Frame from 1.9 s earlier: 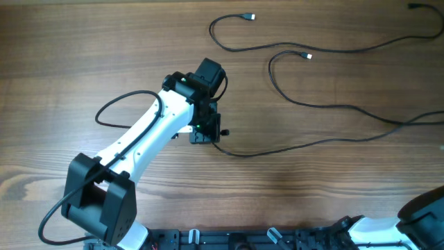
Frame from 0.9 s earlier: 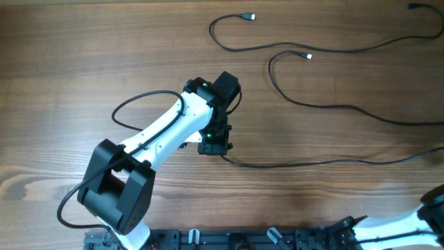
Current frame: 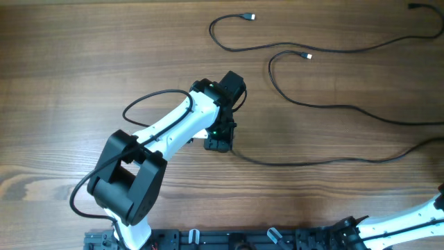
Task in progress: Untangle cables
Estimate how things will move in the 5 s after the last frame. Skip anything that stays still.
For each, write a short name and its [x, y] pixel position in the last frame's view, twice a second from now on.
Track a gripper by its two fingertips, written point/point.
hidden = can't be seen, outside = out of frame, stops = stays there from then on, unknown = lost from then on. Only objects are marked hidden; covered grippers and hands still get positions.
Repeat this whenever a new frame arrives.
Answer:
black cable with black plug: [336, 160] [336, 169] stops
robot's left gripper: [224, 153]/[226, 140] [217, 148]/[218, 128] [173, 133]/[180, 99] [133, 101]/[163, 76] [115, 95]/[153, 81] [123, 91]/[162, 89] [138, 78]/[176, 86] [139, 79]/[175, 88] [139, 79]/[175, 88] [139, 80]/[175, 90] [127, 78]/[168, 87]
robot's right gripper: outside outside outside [362, 56]/[398, 66] [287, 75]/[322, 70] [287, 80]/[322, 76] stops

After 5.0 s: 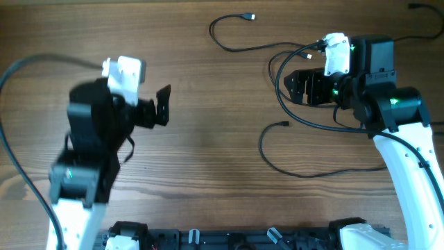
robot's left gripper: [127, 78]/[168, 87] [129, 112]/[168, 120] [130, 128]/[165, 129] [123, 134]/[157, 132] stops
robot's right gripper: [286, 80]/[320, 75] [285, 80]/[320, 75] [285, 80]/[320, 75] [285, 80]/[320, 76] [285, 80]/[320, 75] [287, 80]/[322, 75] [290, 58]/[327, 52] [307, 17]/[353, 4] [302, 82]/[343, 67] [304, 120]/[344, 107] [308, 132]/[346, 122]

